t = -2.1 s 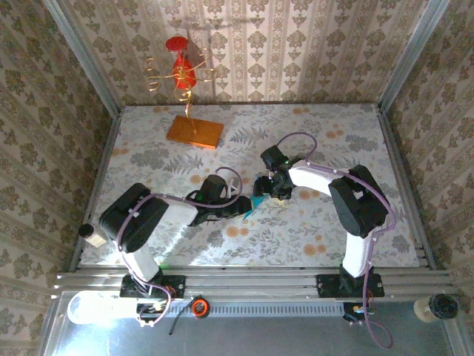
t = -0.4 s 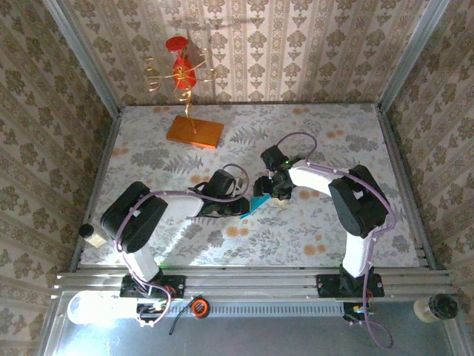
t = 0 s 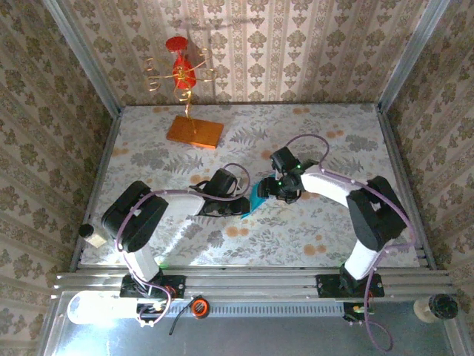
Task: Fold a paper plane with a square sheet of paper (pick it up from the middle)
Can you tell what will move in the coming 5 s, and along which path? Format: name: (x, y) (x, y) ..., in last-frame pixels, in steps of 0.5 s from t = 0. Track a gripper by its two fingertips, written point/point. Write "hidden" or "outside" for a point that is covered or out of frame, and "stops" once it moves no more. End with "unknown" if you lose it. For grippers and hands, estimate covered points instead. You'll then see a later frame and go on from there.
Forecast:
robot's right gripper: (263, 194)/(281, 196) (261, 193)/(267, 195) (254, 191)/(256, 192) (256, 190)/(259, 192) (260, 191)/(263, 192) stops

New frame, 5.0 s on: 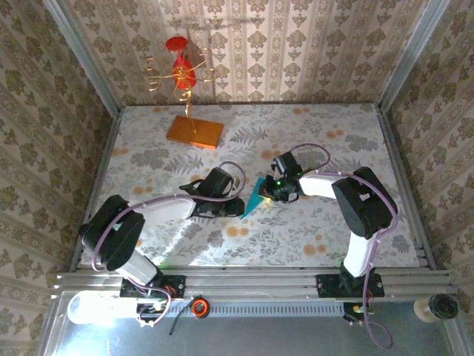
robot's left gripper: (239, 210)/(243, 210) (254, 204)/(255, 204) (258, 203)/(259, 203) (257, 205)/(258, 205) (250, 212)/(251, 212) (245, 219)/(246, 219) (241, 218)/(242, 218) (249, 213)/(250, 213) stops

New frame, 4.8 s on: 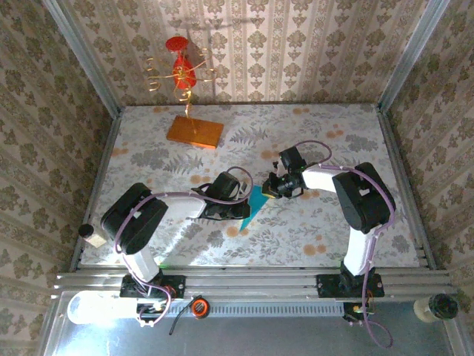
robot's left gripper: (249, 214)/(249, 214) (258, 200)/(258, 200) (256, 203)/(257, 203) (256, 203)/(257, 203) (256, 203)/(257, 203) (255, 204)/(256, 204) (255, 204)/(256, 204) (255, 204)/(256, 204) (255, 204)/(256, 204) (255, 203)/(256, 203) (243, 184)/(252, 183)
robot's right gripper: (264, 192)/(265, 193) (264, 192)/(266, 193) (264, 192)/(266, 192) (264, 194)/(265, 194) (263, 196)/(264, 196) (264, 194)/(264, 194) (277, 183)/(277, 184) (267, 190)/(268, 190) (266, 191)/(267, 191) (272, 182)/(272, 182) (277, 171)/(282, 173)

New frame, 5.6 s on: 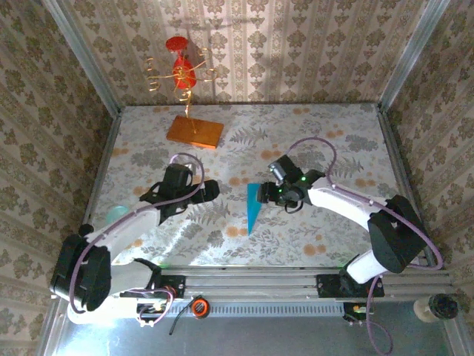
blue folded paper: (255, 205) (255, 205) (254, 205) (254, 205) (235, 199) (249, 207) (250, 206) stops
robot's left gripper: (193, 192)/(215, 188) (185, 197)/(207, 191) (191, 201)/(211, 195) (196, 195)/(214, 188) (191, 190)/(209, 180) (211, 198)/(227, 191) (233, 203)/(240, 200) (236, 201)/(237, 201) (225, 199)/(234, 196) (237, 202)/(249, 199) (247, 211)/(260, 209)
robot's right gripper: (263, 196)/(281, 199) (253, 199)/(271, 201) (262, 199)/(269, 201) (263, 194)/(263, 194) (246, 188)/(246, 188) (264, 200)/(264, 200) stops

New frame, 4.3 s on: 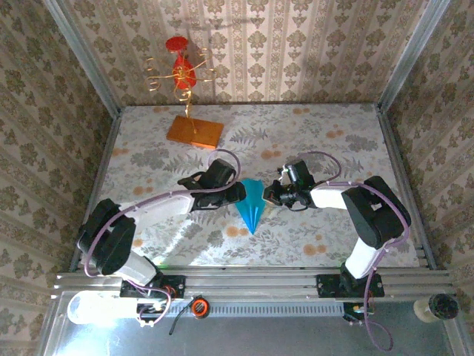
blue folded paper: (250, 203) (250, 203) (250, 203) (250, 203) (250, 203) (249, 193) (248, 183) (249, 168) (250, 166) stops
robot's left gripper: (231, 196)/(242, 193) (242, 211)/(255, 209) (248, 211)/(261, 210) (247, 212)/(257, 212) (248, 212)/(256, 212) (249, 212)/(252, 212) (247, 192)/(248, 192) (248, 178)/(250, 178) (245, 177)/(251, 177) (242, 175)/(251, 175) (241, 168)/(254, 168)
robot's right gripper: (264, 196)/(264, 196) (264, 197)/(264, 197) (264, 197)/(264, 197) (264, 197)/(264, 197) (264, 197)/(264, 197) (263, 197)/(266, 198) (284, 180)/(295, 187) (288, 183)/(301, 190) (288, 187)/(300, 194) (288, 189)/(300, 196) (290, 182)/(305, 189)

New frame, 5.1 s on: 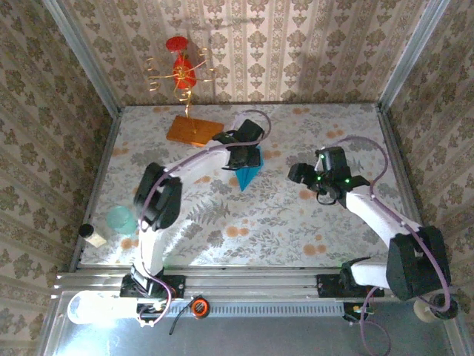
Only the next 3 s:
robot's left gripper: (239, 161)/(254, 160) (185, 164)/(211, 159) (135, 181)/(162, 173) (128, 182)/(154, 176) (141, 172)/(167, 171) (145, 170)/(170, 170) (145, 168)/(170, 168)
robot's right gripper: (293, 173)/(309, 180) (313, 157)/(339, 163) (339, 156)/(367, 166) (331, 167)/(358, 173) (325, 164)/(351, 167) (320, 163)/(345, 165) (320, 163)/(345, 165)

